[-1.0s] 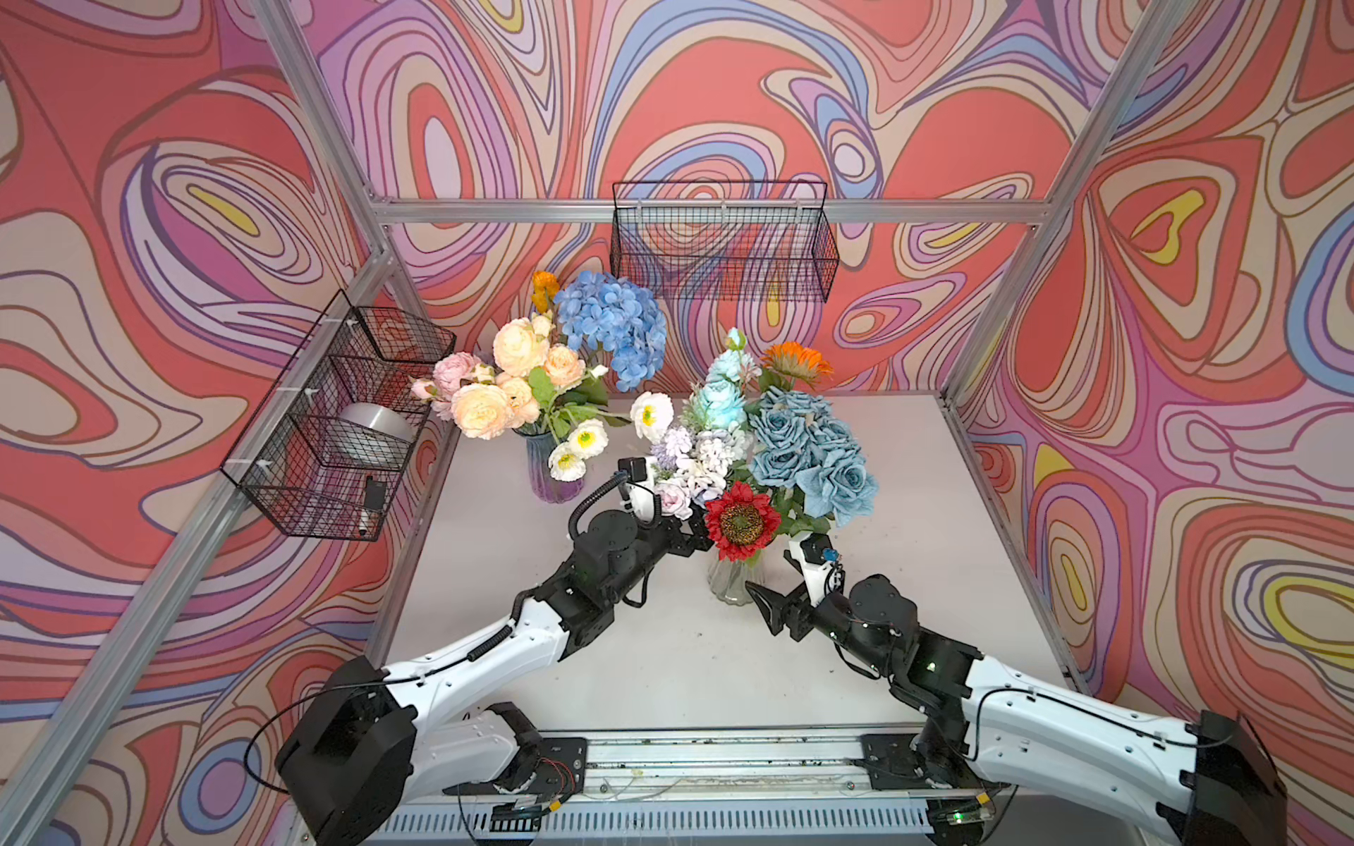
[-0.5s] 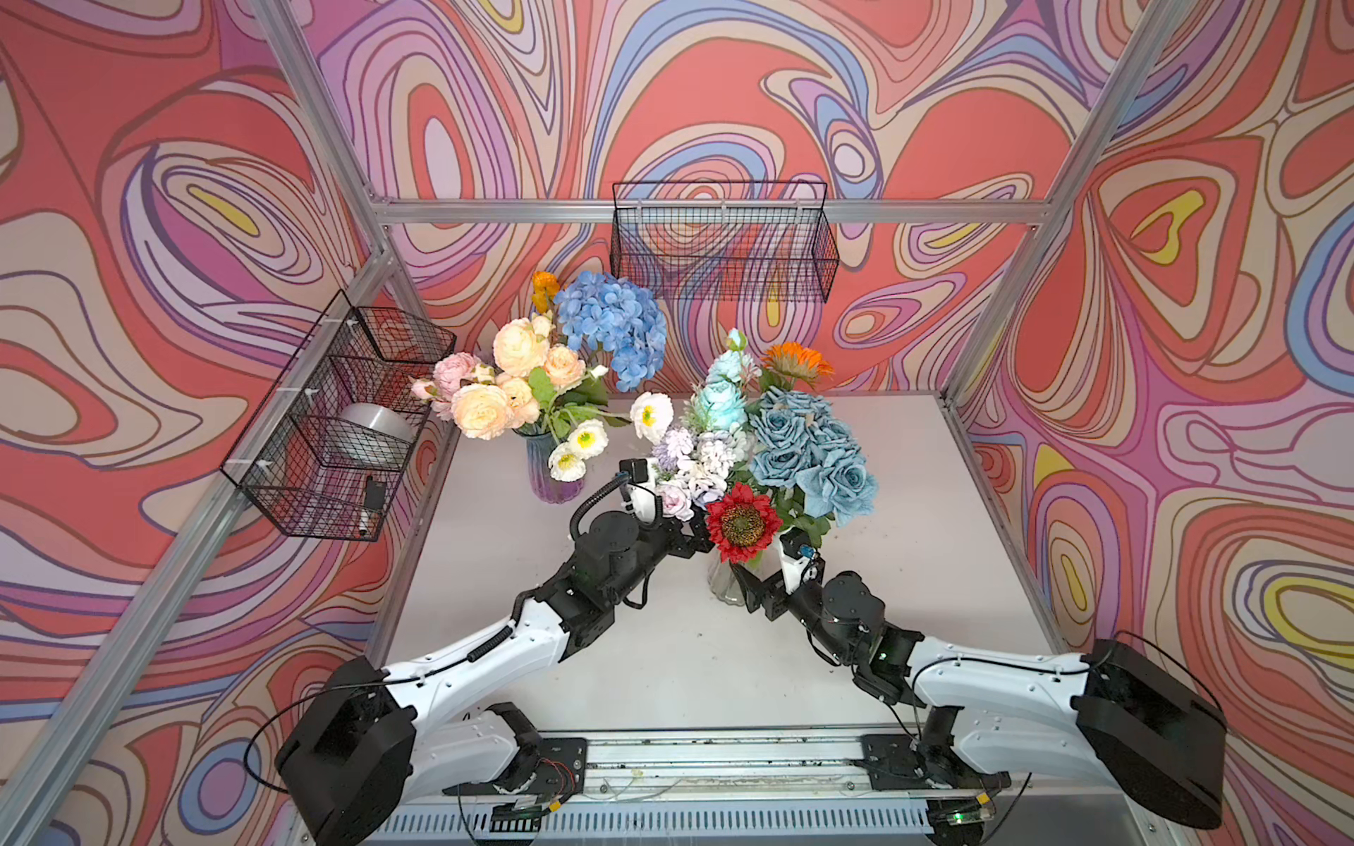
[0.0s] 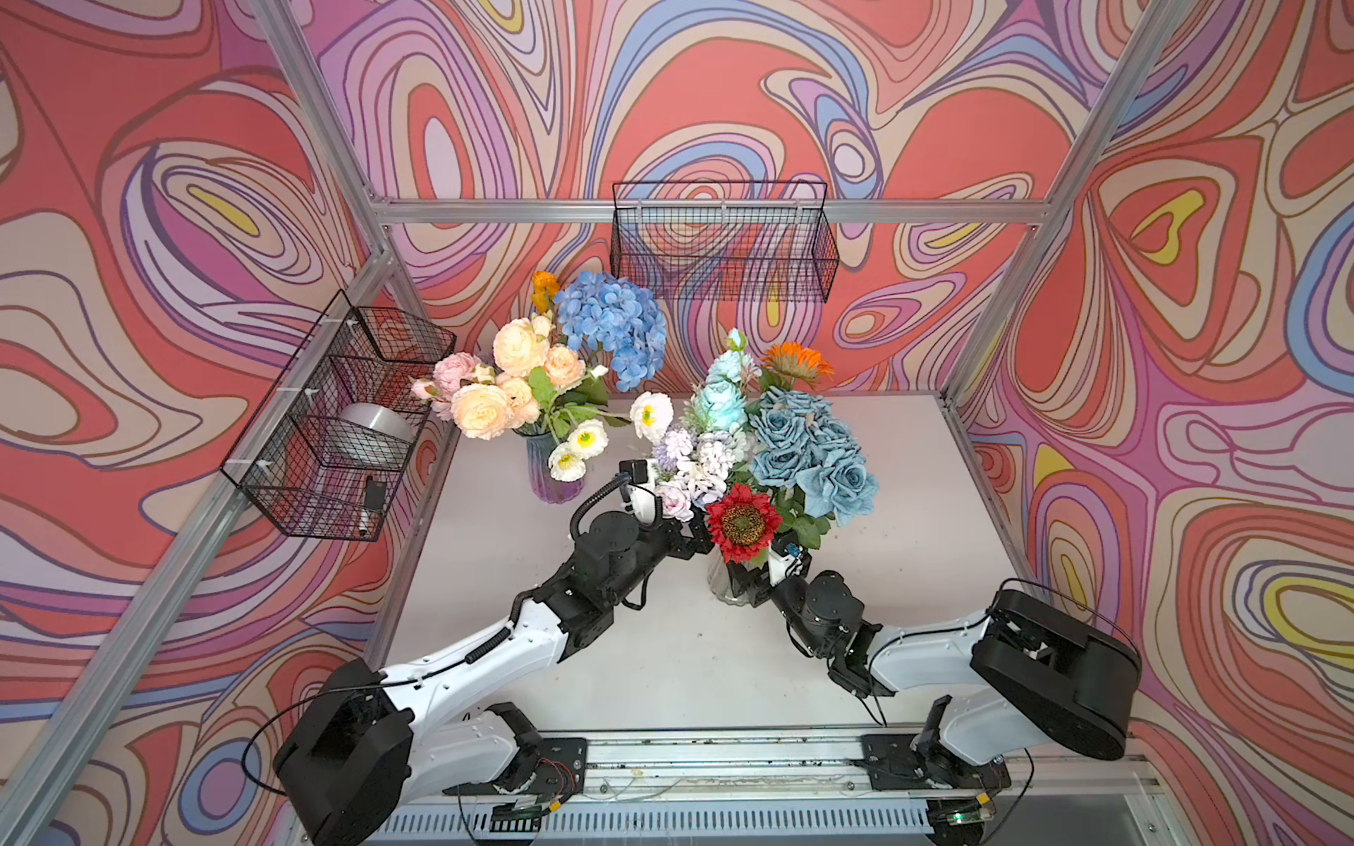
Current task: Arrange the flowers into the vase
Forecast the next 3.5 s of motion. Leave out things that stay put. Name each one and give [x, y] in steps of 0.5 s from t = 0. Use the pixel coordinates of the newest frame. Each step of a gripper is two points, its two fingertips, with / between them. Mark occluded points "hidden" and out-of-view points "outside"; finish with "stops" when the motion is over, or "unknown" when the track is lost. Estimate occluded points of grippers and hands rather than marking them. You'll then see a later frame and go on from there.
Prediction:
glass vase with red and teal bouquet: [757, 465] [774, 454] [791, 442] [804, 420] [810, 402] stops
robot's left gripper: [679, 493]/[722, 498] [676, 495]/[722, 500] [660, 526]/[705, 532] [626, 538]/[675, 539] [599, 535]/[649, 530] [547, 526]/[602, 517] [512, 524]/[567, 516] [512, 520]/[565, 517]
robot's right gripper: [722, 546]/[765, 523] [728, 537]/[761, 521] [740, 522]/[773, 510] [771, 472]/[805, 468] [764, 469]/[813, 464] [790, 489]/[835, 493] [849, 501]/[905, 505] [845, 490]/[895, 487]

